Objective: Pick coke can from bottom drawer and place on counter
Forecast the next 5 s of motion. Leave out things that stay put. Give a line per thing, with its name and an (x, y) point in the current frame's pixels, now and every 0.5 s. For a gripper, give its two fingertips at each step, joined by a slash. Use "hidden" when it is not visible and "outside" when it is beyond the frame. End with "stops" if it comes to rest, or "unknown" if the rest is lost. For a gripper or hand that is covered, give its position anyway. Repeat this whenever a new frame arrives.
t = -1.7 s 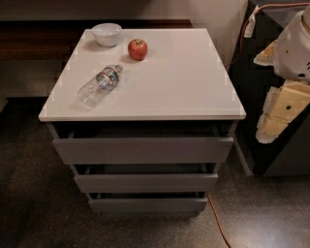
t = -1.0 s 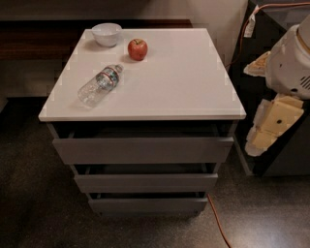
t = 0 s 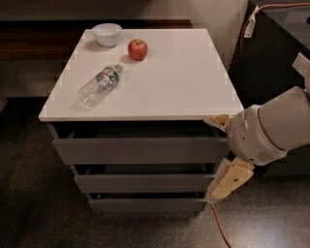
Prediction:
robot gripper: (204, 120)/(209, 201) (190, 138)/(195, 216) (181, 153)/(186, 228) (176, 167)/(181, 238) (170, 181)/(176, 246) (167, 186)/(171, 246) (163, 192)/(166, 246) (161, 195)/(162, 246) (162, 196)/(163, 246) (163, 196)/(164, 245) (164, 196)/(164, 242)

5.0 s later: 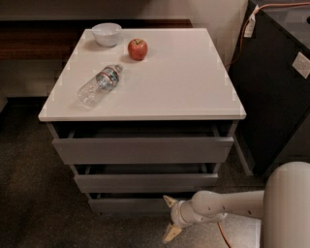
robot gripper: (164, 196)/(164, 242) (163, 197)/(164, 242) (161, 197)/(162, 242) (159, 198)/(161, 241) (157, 199)/(159, 241) (159, 197)/(160, 238) (159, 195)/(159, 235) (161, 193)/(160, 232) (161, 194)/(159, 223) (160, 195)/(158, 212) (159, 198)/(158, 209)

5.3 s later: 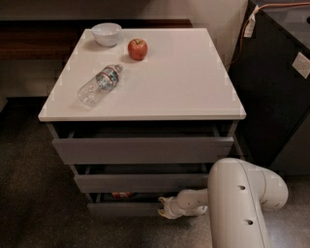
red coke can: (123, 193) (122, 199) (121, 203) (121, 208) (120, 210) (120, 211) (120, 213) (120, 216) (120, 222) (119, 227) (119, 235)
grey drawer: (148, 202) (147, 205) (147, 206) (147, 209) (147, 210) (147, 212) (147, 213) (147, 215) (147, 219) (147, 223) (147, 225)
robot gripper: (159, 200)/(158, 211) (157, 204)/(157, 216) (156, 206)/(156, 218) (153, 210)/(154, 222) (151, 212)/(152, 224) (149, 214)/(150, 226) (149, 217)/(150, 228) (145, 222)/(146, 234) (144, 230)/(146, 240) (142, 238)/(145, 246) (139, 244)/(142, 246)

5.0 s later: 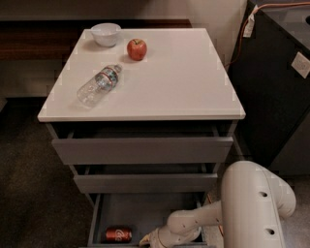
red coke can: (119, 235) (118, 240) (118, 242) stops
robot gripper: (139, 244)/(142, 246) (139, 246)/(142, 246) (138, 246)/(140, 246) (136, 246)/(139, 246) (127, 246)/(136, 246) (128, 233)/(135, 246) (130, 226)/(137, 246) (130, 218)/(135, 246) (130, 211)/(134, 246) (130, 209)/(131, 246) (132, 206)/(130, 246)

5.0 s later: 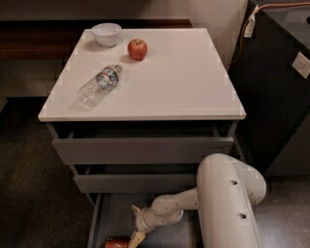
red coke can: (118, 244) (118, 244) (118, 244) (117, 244) (114, 242) (114, 241) (110, 237) (109, 234) (109, 232) stops
robot gripper: (132, 206)/(130, 246) (132, 206)/(129, 246) (131, 206)/(128, 246) (129, 207)/(127, 246) (125, 209)/(125, 246) (122, 211)/(123, 246) (119, 219)/(119, 241) (121, 225)/(120, 233) (123, 227)/(123, 231) stops

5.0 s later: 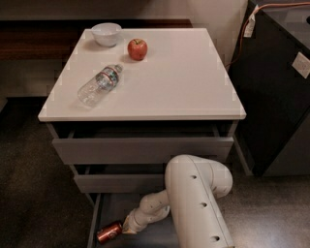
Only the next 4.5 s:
robot gripper: (123, 227)/(123, 232) (124, 214)/(125, 244) (123, 209)/(125, 246) (119, 209)/(124, 246) (116, 209)/(123, 246) (113, 210)/(121, 246) (108, 206)/(116, 245) (106, 209)/(117, 246) (104, 213)/(119, 246) (103, 216)/(119, 244)

